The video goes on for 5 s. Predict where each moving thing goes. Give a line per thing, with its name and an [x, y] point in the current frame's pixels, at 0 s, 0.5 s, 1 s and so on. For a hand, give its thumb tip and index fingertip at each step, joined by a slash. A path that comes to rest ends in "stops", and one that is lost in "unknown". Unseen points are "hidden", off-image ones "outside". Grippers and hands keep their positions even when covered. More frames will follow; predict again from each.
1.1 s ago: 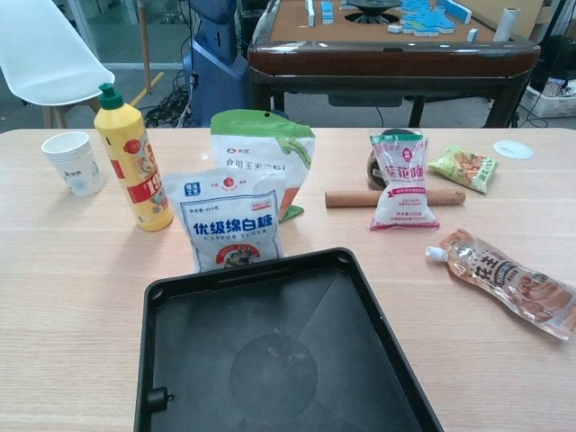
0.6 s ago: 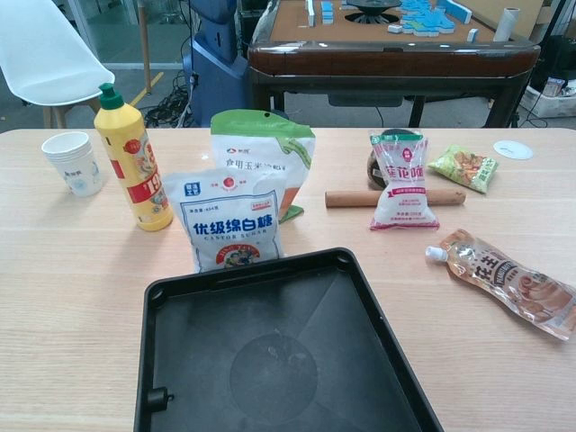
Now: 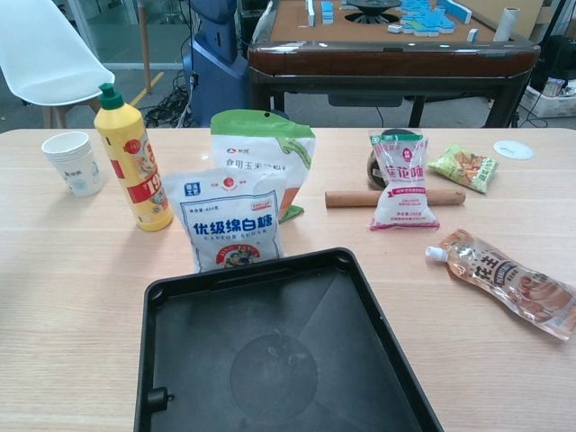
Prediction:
white and blue sugar bag: [230, 222] [230, 222] [230, 222] [230, 222] [230, 222] [230, 222] [229, 218] [222, 209] [219, 190] [212, 211] [189, 247]
left robot hand: outside [65, 243]/[100, 166] [132, 247]/[160, 180] [180, 249]/[203, 185] [209, 252]/[228, 192] [226, 253]/[240, 201] [232, 244]/[240, 209] [223, 235]/[235, 198] [212, 216]/[242, 169] [193, 227]/[237, 191] [182, 243]/[221, 225]

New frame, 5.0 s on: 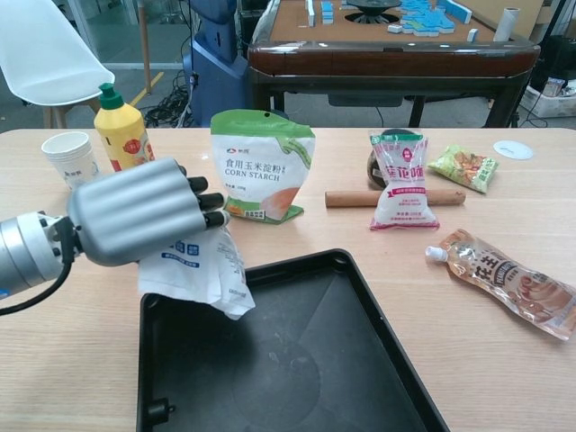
white and blue sugar bag: [189, 247] [179, 245] [170, 245] [179, 243] [189, 226] [180, 210] [178, 212] [185, 224] [190, 230] stops
small white sugar lump: hidden hidden [233, 316] [245, 322] stops
left robot hand: [182, 243]/[221, 225] [173, 238]/[210, 223] [165, 239]/[201, 224] [171, 247]/[205, 221] [174, 245]/[201, 204] [179, 234]/[195, 188] [182, 237]/[193, 196] [185, 245]/[199, 197] [183, 245]/[206, 183] [175, 238]/[204, 169] [139, 212]/[174, 130]

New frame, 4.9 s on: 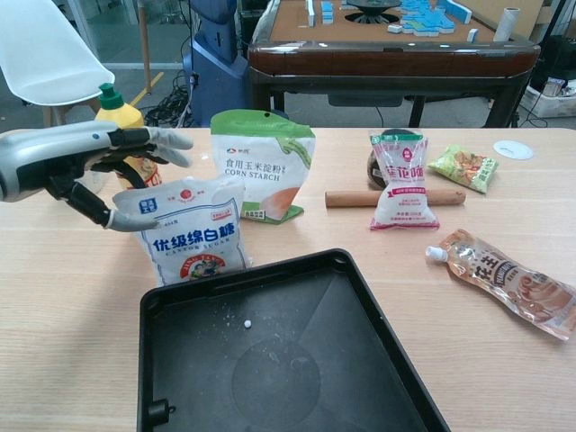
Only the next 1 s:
left robot hand: [157, 223]/[192, 144] [63, 168]/[103, 77] outside

